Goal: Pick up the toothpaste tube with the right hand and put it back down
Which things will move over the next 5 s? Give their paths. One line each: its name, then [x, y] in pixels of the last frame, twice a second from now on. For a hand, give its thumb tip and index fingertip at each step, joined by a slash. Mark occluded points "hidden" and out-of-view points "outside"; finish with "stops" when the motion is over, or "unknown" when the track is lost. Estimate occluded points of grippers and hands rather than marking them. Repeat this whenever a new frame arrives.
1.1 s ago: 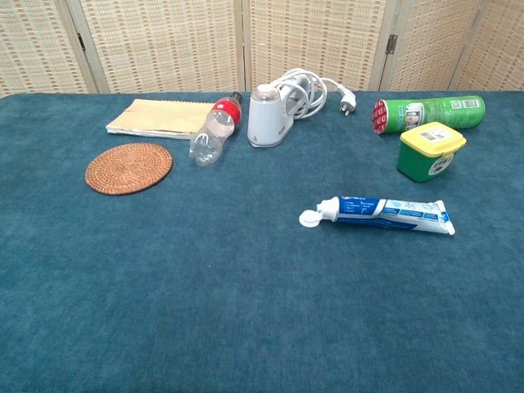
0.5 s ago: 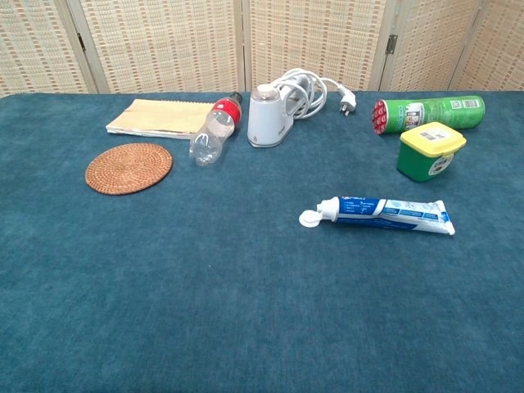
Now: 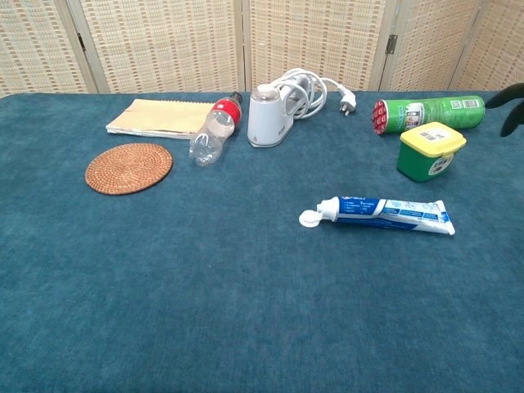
blue and white toothpaste tube: [384, 214] [384, 214] [384, 214] [384, 214] [370, 209] [321, 203] [249, 181] [176, 149] [135, 127] [123, 121] [124, 123]
left robot hand: outside outside outside outside outside outside outside [0, 0]/[6, 3] [0, 0]/[37, 0] [0, 0]/[65, 0] [0, 0]/[92, 0]
right robot hand: [522, 170]/[486, 106] [423, 209]/[384, 145] [388, 231]/[360, 183] [379, 227]/[363, 196] [365, 219]/[353, 193] [323, 213]/[312, 185] [255, 194]/[248, 162] [180, 165]/[182, 130] [136, 143]/[143, 112] [122, 136]/[131, 106] [122, 138]/[131, 107]

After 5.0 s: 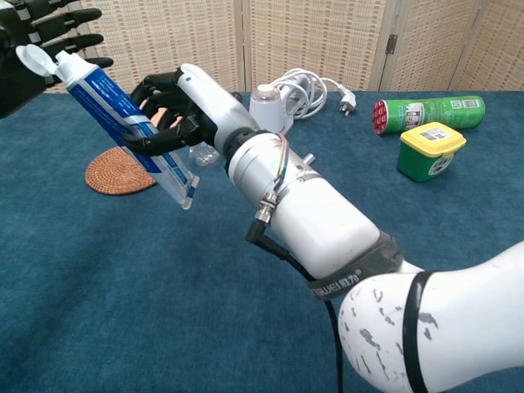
blue and white toothpaste tube: [124, 123] [136, 131] [142, 146] [148, 153] [140, 159] [138, 162] [142, 170] [161, 174] [272, 189] [321, 195] [318, 211]
left robot hand: [0, 0]/[92, 0] [2, 0]/[118, 3] [12, 0]/[125, 11] [27, 0]/[126, 9] [72, 3]/[156, 20] [111, 18]/[181, 41] [123, 32]/[188, 55] [106, 30]/[176, 56] [74, 34]/[146, 57] [56, 28]/[126, 52] [32, 32]/[88, 57]
right robot hand: [122, 138]/[131, 107] [138, 147]/[142, 115] [144, 160]/[147, 129] [149, 164]/[154, 135] [141, 169]/[145, 140] [137, 168]/[142, 139] [138, 174]/[143, 143] [156, 180]/[160, 150] [270, 195]/[254, 168] [326, 196]/[297, 168] [368, 176]/[315, 116]

